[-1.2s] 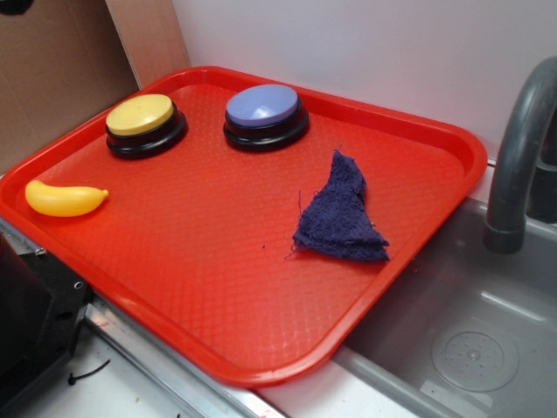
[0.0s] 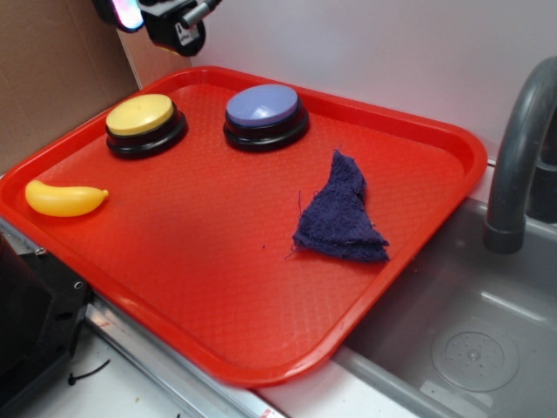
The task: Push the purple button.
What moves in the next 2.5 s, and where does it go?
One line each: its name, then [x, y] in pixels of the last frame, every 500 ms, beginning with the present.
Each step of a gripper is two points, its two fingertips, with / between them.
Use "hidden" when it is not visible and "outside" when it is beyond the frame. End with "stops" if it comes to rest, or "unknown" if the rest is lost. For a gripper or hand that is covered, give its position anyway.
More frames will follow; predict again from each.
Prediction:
robot's right gripper: [142, 30]/[189, 45] [176, 23]/[224, 41] [213, 54]/[264, 65] [227, 84]/[277, 92] [237, 96]/[286, 105] [229, 91]/[277, 101]

